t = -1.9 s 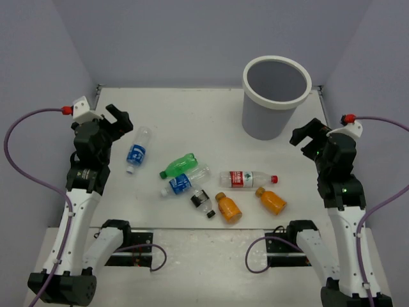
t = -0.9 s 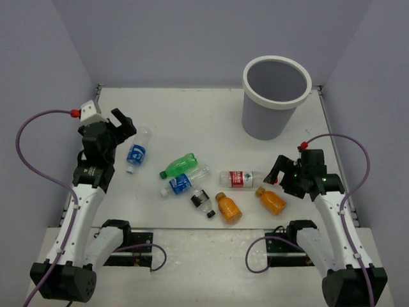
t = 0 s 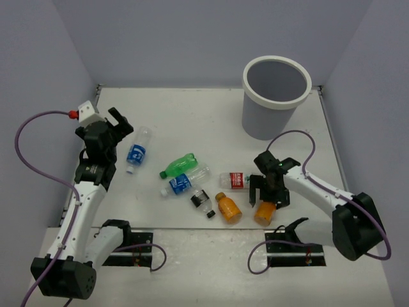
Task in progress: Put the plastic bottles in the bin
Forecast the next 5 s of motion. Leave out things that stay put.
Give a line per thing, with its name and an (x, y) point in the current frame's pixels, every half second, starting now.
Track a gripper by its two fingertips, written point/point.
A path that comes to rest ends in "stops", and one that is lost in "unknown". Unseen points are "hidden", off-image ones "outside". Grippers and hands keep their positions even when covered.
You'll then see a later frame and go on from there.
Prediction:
orange bottle: (267, 210) (263, 210) (261, 132) (266, 94) (272, 88) hidden hidden hidden hidden hidden hidden
clear bottle with red label: (247, 180) (247, 180) (247, 180) (247, 180) (247, 180) (247, 180) (248, 181) (250, 184) (252, 173) (253, 150) hidden
robot's left gripper: (103, 130)/(124, 118) (100, 131)/(121, 118) (103, 132)/(124, 119) (106, 136)/(128, 124) (110, 139)/(131, 128) (111, 139)/(132, 128) (114, 144)/(135, 133) (114, 145)/(135, 135) (113, 145)/(134, 134) (110, 144)/(130, 132) (109, 144)/(129, 132)
robot's right gripper: (253, 206)/(276, 208) (255, 208)/(271, 212) (251, 150)/(266, 152) (277, 48)/(294, 56) (272, 57)/(297, 66) (257, 121)/(280, 114) (237, 181)/(252, 166) (238, 193)/(251, 177) (245, 180)/(252, 173) (253, 113)/(265, 109) (279, 32)/(292, 33)

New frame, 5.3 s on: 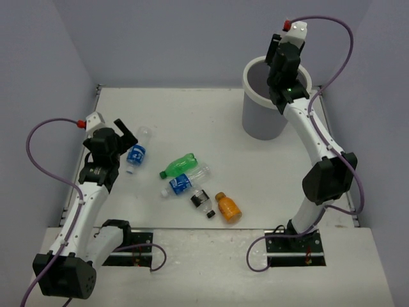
orange bottle: (229, 208) (229, 208) (229, 208) (229, 208) (232, 204) (246, 146) (268, 87) (280, 85) (277, 101) hidden hidden
clear bottle with blue label: (138, 150) (138, 150) (138, 150) (138, 150) (138, 150) (138, 150) (138, 150) (138, 150) (139, 150) (140, 149) (147, 141)
robot's left gripper: (110, 145)/(130, 133) (112, 145)/(132, 133) (132, 148)/(151, 139) (149, 150)/(169, 146) (147, 149)/(168, 144) (146, 149)/(167, 145) (125, 148)/(146, 139) (119, 147)/(141, 139) (126, 150)/(147, 146) (131, 154)/(150, 152) (136, 149)/(149, 147)
robot's right gripper: (276, 46)/(290, 50) (268, 58)/(294, 63) (235, 135)/(258, 134) (222, 194)/(241, 188) (227, 209)/(236, 206) (230, 169)/(243, 167) (272, 70)/(287, 74) (269, 67)/(291, 73) (269, 70)/(293, 73) (276, 95)/(300, 95) (273, 112)/(295, 111)

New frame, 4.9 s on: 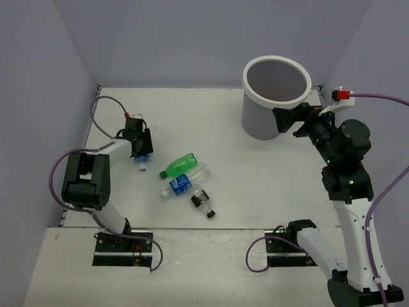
clear bottle with blue label: (141, 147) (171, 115) (210, 139) (223, 128) (256, 92) (290, 83) (285, 97) stops
green bottle: (180, 166) (180, 166) (180, 166) (180, 166) (180, 166) (180, 166) (180, 166) (184, 149) (189, 130) (213, 126) (223, 120)
robot's left gripper: (136, 151)/(149, 149) (169, 116)/(181, 122) (214, 147)/(219, 160) (216, 137)/(225, 157) (178, 132)/(200, 137) (166, 146)/(189, 148) (168, 158)/(189, 163) (169, 163)/(180, 166) (177, 134)/(190, 137) (210, 130)/(219, 140) (205, 126)/(221, 140)
robot's right gripper: (275, 108)/(298, 108) (246, 129)/(262, 120) (215, 137)/(225, 123) (216, 124)/(223, 118) (281, 44)/(297, 48) (288, 44)/(315, 50) (275, 66)/(303, 68) (255, 107)/(276, 106) (238, 121)/(255, 117) (215, 123)/(227, 117) (225, 108)/(236, 106)

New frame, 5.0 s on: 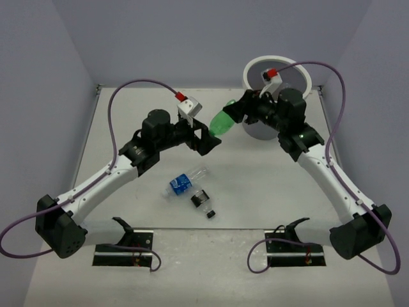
clear bottle with blue label: (186, 181) (186, 181) (186, 181) (186, 179) (190, 163) (203, 139) (217, 131) (243, 106) (286, 66) (262, 88) (261, 93)
robot's left gripper: (205, 126)/(221, 140) (173, 148)/(194, 155) (175, 163)/(195, 170) (179, 174)/(193, 180) (184, 158)/(195, 163) (207, 129)/(217, 137) (214, 128)/(224, 140) (194, 129)/(213, 139) (181, 163)/(201, 166) (183, 189)/(203, 191) (199, 194)/(207, 194)
robot's right gripper: (225, 107)/(236, 105) (289, 38)/(306, 44) (284, 56)/(310, 64) (266, 93)/(289, 96) (255, 117)/(274, 117) (226, 127)/(241, 122) (221, 121)/(226, 119) (253, 77)/(265, 78) (293, 51)/(312, 58) (286, 63)/(313, 72) (290, 85)/(316, 93)

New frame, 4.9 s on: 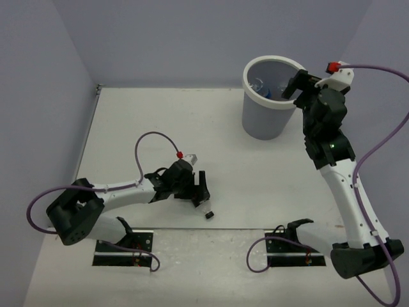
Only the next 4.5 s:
small bottle with black label: (202, 201) (213, 184) (221, 149) (227, 139) (243, 111) (279, 62) (274, 90) (274, 94) stops
robot's left gripper: (192, 195)/(209, 195) (208, 178)/(217, 179) (220, 135)/(228, 141) (223, 126)/(231, 130) (206, 123)/(225, 128) (144, 122)/(166, 114) (137, 126)/(160, 117) (132, 136)/(156, 131) (136, 135)/(160, 131) (136, 135)/(160, 131)
robot's right gripper: (292, 78)/(319, 87) (267, 109)/(291, 109) (237, 154)/(248, 143) (226, 163)/(231, 151) (232, 137)/(237, 134) (272, 73)/(280, 75) (270, 77)/(293, 83) (287, 111)/(312, 117) (291, 83)/(313, 95) (291, 90)/(312, 102)

